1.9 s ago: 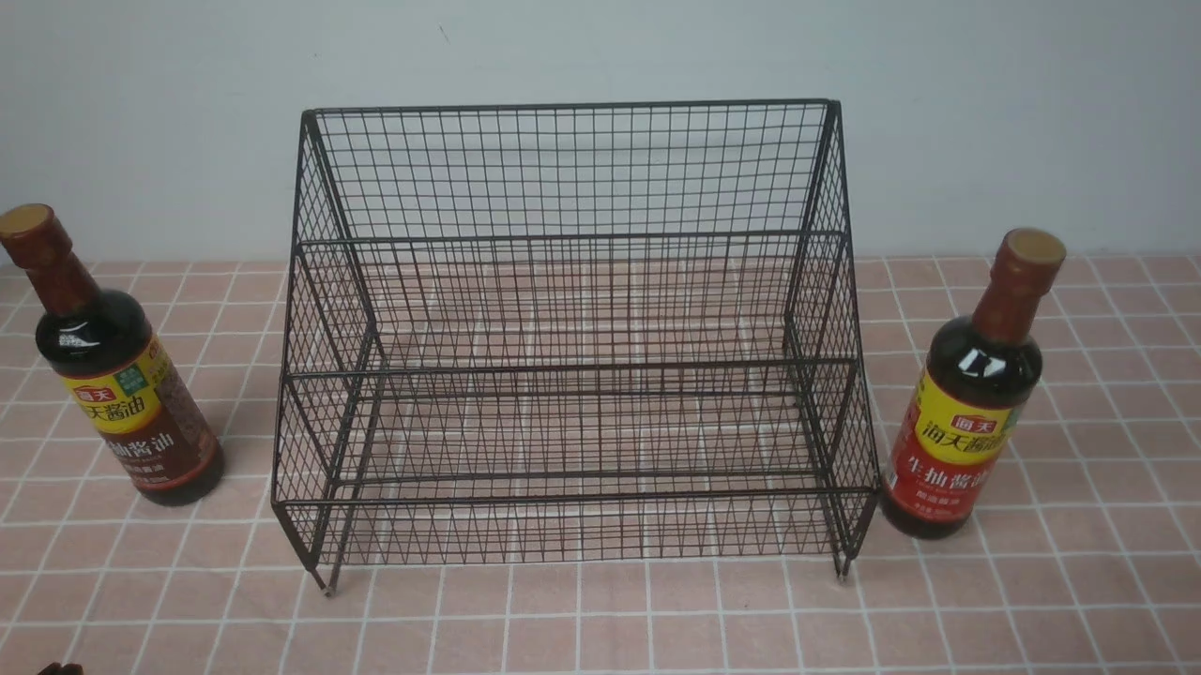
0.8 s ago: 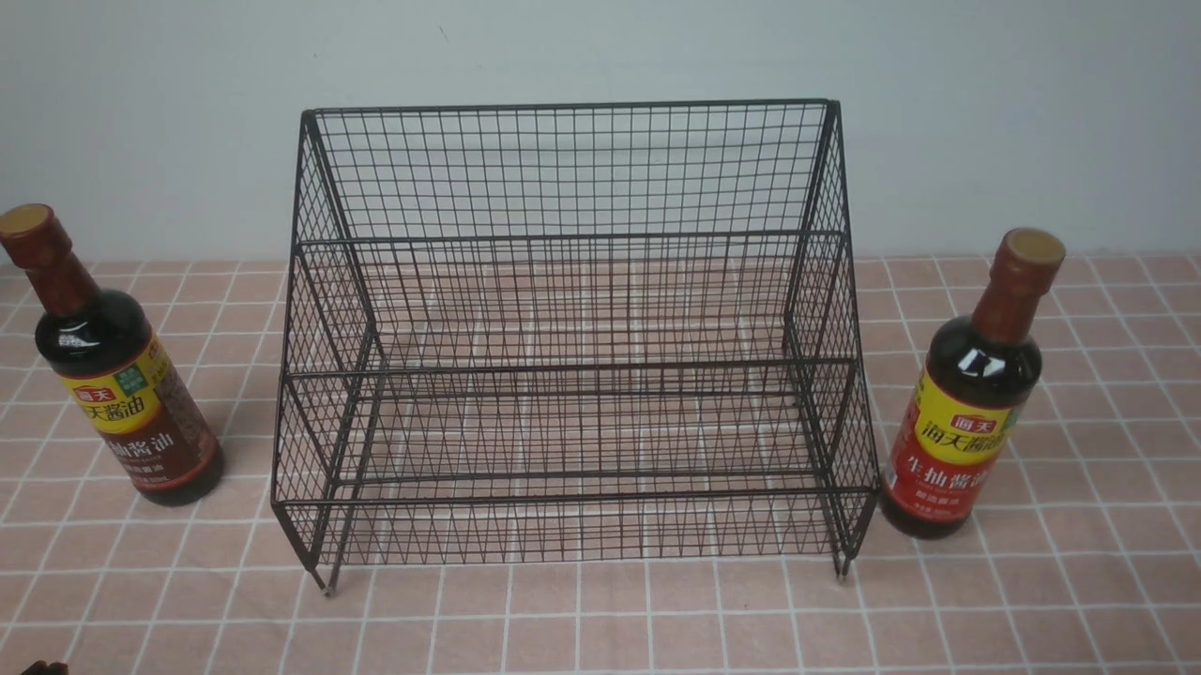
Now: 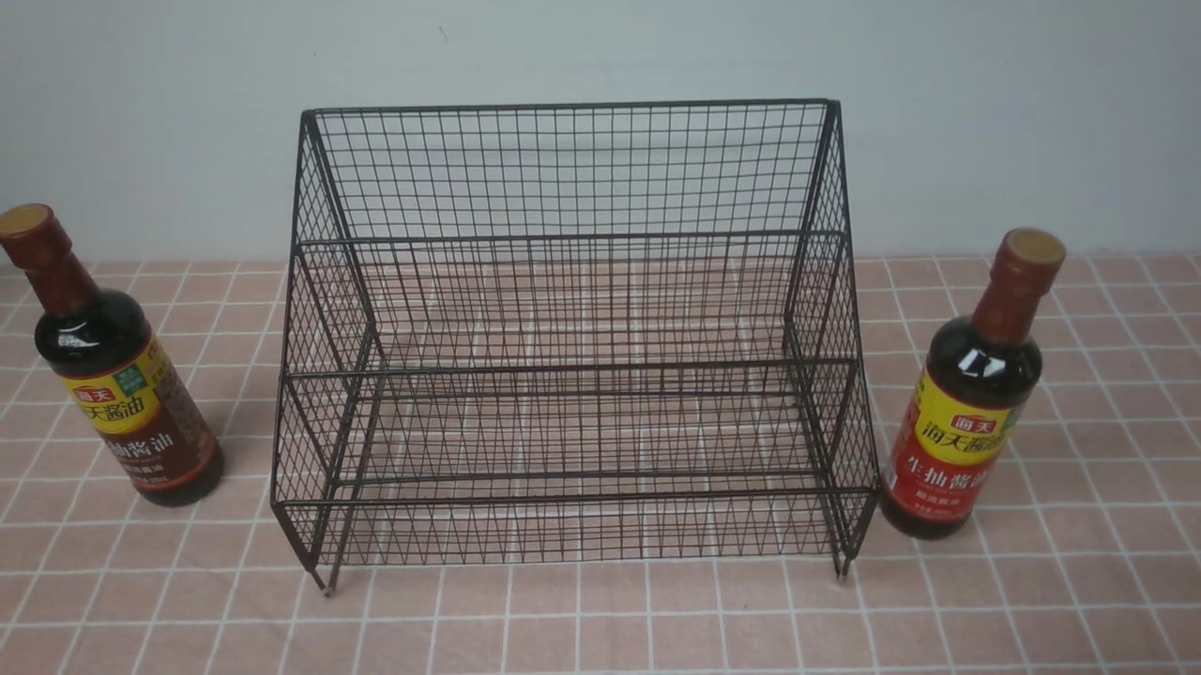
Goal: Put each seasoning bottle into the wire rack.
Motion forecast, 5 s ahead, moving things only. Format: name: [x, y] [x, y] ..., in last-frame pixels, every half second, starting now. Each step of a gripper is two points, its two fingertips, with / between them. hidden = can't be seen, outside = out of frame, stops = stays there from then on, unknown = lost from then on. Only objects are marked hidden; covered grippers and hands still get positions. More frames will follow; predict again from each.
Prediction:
soy sauce bottle with brown and yellow label: [114, 369] [114, 369] [114, 369] [107, 344] [88, 280] [69, 217] [145, 231] [285, 297] [400, 360] [420, 394] [420, 394]
robot's left gripper: outside [3, 199]/[42, 198] outside outside/[78, 184] [54, 260]/[125, 251] [31, 170]/[88, 167] outside [333, 131]/[380, 138] [389, 230]/[432, 240] [396, 258]/[460, 273] [296, 273]/[327, 289]

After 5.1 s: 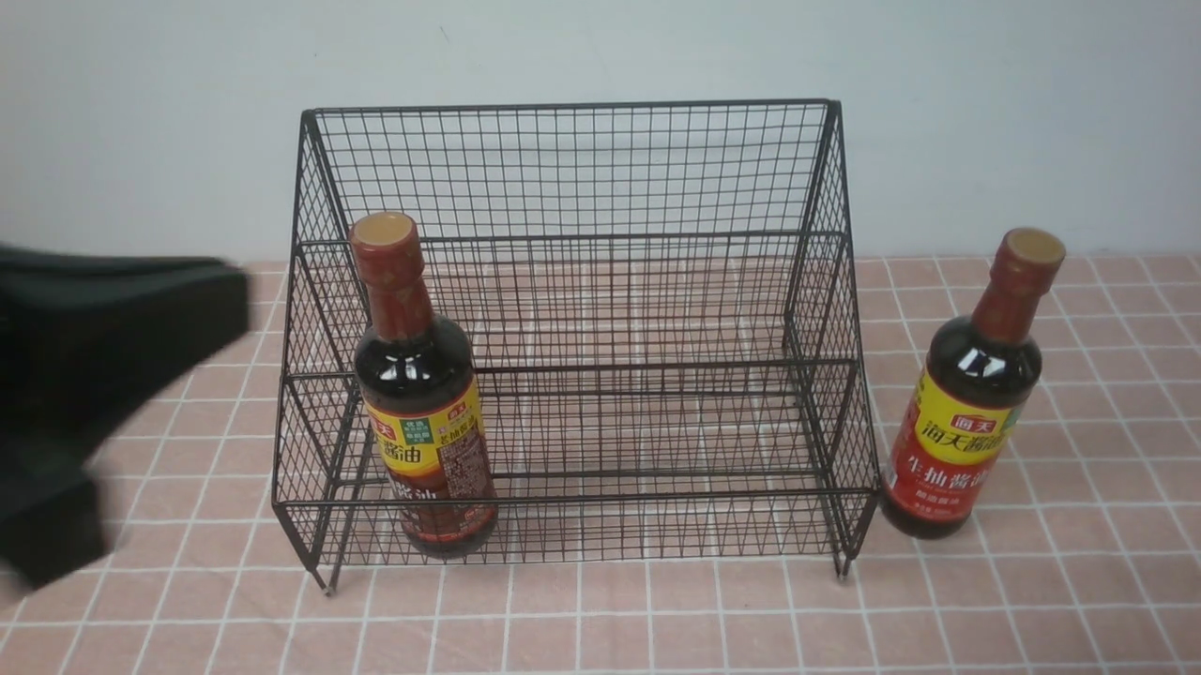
robot's left gripper: [249, 291]/[256, 296] outside outside outside stops
robot's right gripper: outside outside outside outside outside outside outside outside [1101, 233]/[1178, 217] [983, 233]/[1065, 210] [959, 305]/[997, 294]

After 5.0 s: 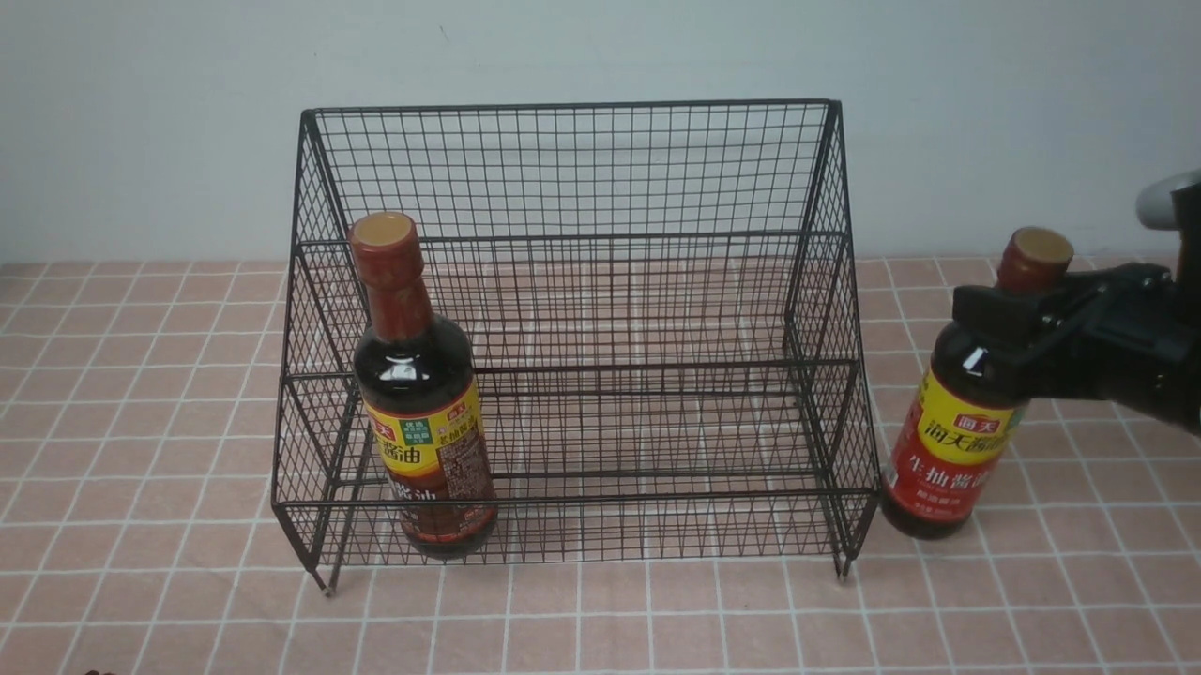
soy sauce bottle with red and yellow label: [972, 392] [896, 321] [819, 249] [743, 178] [722, 225] [702, 272] [682, 310] [667, 310] [651, 311] stops
robot's right gripper: [959, 305]/[997, 294] outside outside [709, 49]/[741, 24] [699, 145]/[729, 129] [686, 201]/[716, 190] [668, 204]/[702, 185] [642, 203]/[680, 178] [666, 87]/[720, 57] outside outside

